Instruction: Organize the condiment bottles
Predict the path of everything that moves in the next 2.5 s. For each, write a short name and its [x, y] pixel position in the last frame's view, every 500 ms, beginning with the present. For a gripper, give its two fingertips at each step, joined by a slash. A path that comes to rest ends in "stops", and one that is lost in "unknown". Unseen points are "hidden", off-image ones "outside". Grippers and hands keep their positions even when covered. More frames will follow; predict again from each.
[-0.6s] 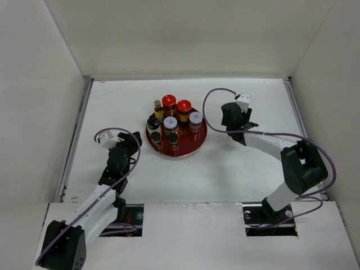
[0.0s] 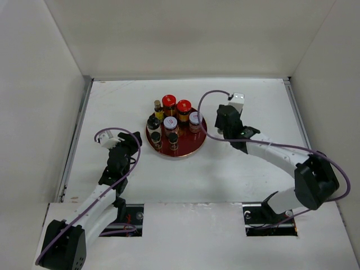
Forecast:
small black-capped spice bottle: [221, 126] [192, 132] [189, 135] stops
robot's right gripper: [220, 117]/[229, 118] [187, 124]/[195, 122] [180, 129]/[193, 126] [194, 118]/[211, 117] [227, 127]/[227, 127] [218, 128]/[228, 131]

